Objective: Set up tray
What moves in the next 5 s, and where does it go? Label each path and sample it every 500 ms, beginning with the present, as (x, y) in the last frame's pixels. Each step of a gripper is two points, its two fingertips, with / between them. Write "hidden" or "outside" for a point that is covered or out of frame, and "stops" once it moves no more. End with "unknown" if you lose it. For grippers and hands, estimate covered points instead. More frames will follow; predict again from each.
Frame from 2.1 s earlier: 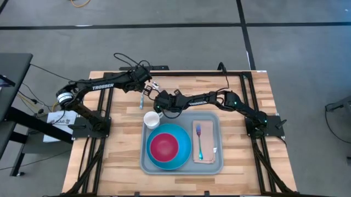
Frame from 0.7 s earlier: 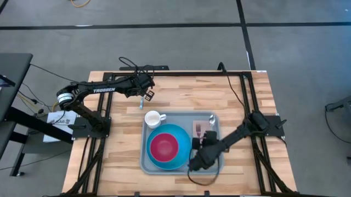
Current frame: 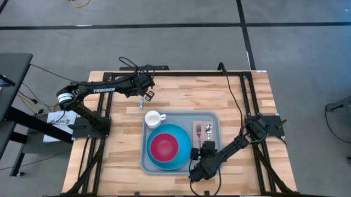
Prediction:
table knife: (142, 94) (142, 94) (142, 94) (142, 94) (142, 94) (142, 94) (142, 94) (142, 94) (142, 94) (142, 93) (150, 97)
robot's left gripper: (141, 87)/(143, 88) (141, 87)/(143, 88) (134, 89)/(136, 91) (112, 88)/(115, 90) (124, 100)/(126, 101) (138, 99)/(140, 101) (137, 95)/(139, 97) (135, 92)/(138, 93) (142, 93)/(145, 94) (141, 94)/(144, 96) (144, 88)/(144, 88)
robot's right gripper: (208, 151)/(210, 151) (205, 151)/(211, 151) (196, 140)/(203, 139) (192, 123)/(198, 120) (206, 117)/(212, 115) (206, 115)/(212, 113) (207, 110)/(213, 108) stops

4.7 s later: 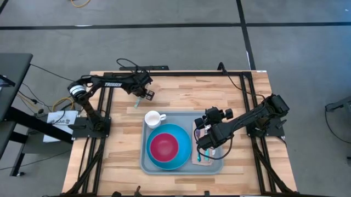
table knife: (143, 93) (155, 99) (168, 105) (177, 109) (181, 113) (183, 115) (182, 116) (182, 116) (183, 114) (183, 112) (182, 110)
robot's left gripper: (142, 93)/(143, 93) (147, 85)/(147, 85) (165, 104)/(165, 104) (176, 110)/(176, 110) (181, 113)/(182, 113) (185, 117)/(185, 117) (184, 117)/(185, 117) (182, 114)/(183, 115) (184, 114)/(184, 114) (181, 109)/(182, 110) (185, 110)/(185, 110)
robot's right gripper: (206, 109)/(212, 107) (206, 109)/(212, 107) (199, 108)/(205, 106) (191, 113)/(196, 111) (189, 111)/(195, 109) (196, 103)/(201, 101) (188, 105)/(193, 103) (190, 106)/(194, 104) (186, 101)/(190, 98) (187, 101)/(192, 98) (182, 97)/(187, 95)

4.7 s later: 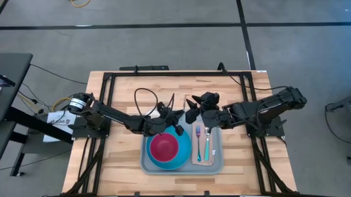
table knife: (183, 111) (182, 110) (182, 109) (182, 108) (182, 108) (197, 116) (212, 132) (208, 146) (203, 146) (205, 143) (206, 143)
robot's left gripper: (184, 111)/(184, 111) (183, 108)/(183, 109) (182, 107)/(182, 107) (182, 107)/(182, 107) (182, 106)/(182, 107) (180, 107)/(181, 108) (159, 99)/(161, 100) (132, 80)/(134, 82) (127, 81)/(129, 82) (133, 85)/(135, 86) (136, 88)/(138, 90)
robot's right gripper: (187, 99)/(192, 96) (181, 97)/(186, 94) (183, 97)/(183, 96) (181, 96)/(182, 95) (182, 95)/(182, 95) (186, 100)/(186, 100) (211, 118)/(211, 118) (206, 134)/(206, 134) (203, 132)/(203, 132) (201, 126)/(201, 126) (201, 127)/(201, 127)

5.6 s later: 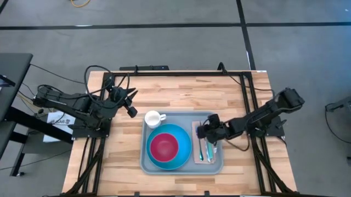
robot's left gripper: (136, 89)/(138, 90) (136, 89)/(138, 91) (136, 89)/(138, 91) (132, 92)/(133, 94) (130, 91)/(132, 93) (131, 93)/(132, 95) (130, 93)/(132, 95) (129, 91)/(130, 93) (126, 94)/(127, 95) (138, 101)/(139, 103) (130, 94)/(131, 96)
robot's right gripper: (200, 128)/(200, 128) (200, 128)/(200, 128) (199, 129)/(201, 128) (200, 121)/(202, 119) (197, 138)/(197, 137) (202, 135)/(202, 135) (204, 135)/(204, 135) (206, 123)/(206, 123) (214, 120)/(214, 120) (210, 122)/(210, 122) (214, 120)/(214, 120)

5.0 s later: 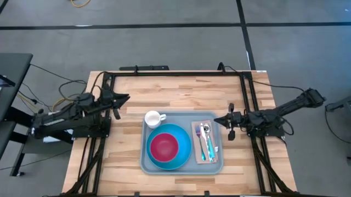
robot's left gripper: (130, 94)/(131, 96) (131, 98)/(132, 100) (136, 102)/(137, 104) stops
robot's right gripper: (214, 120)/(214, 120) (219, 115)/(219, 115) stops

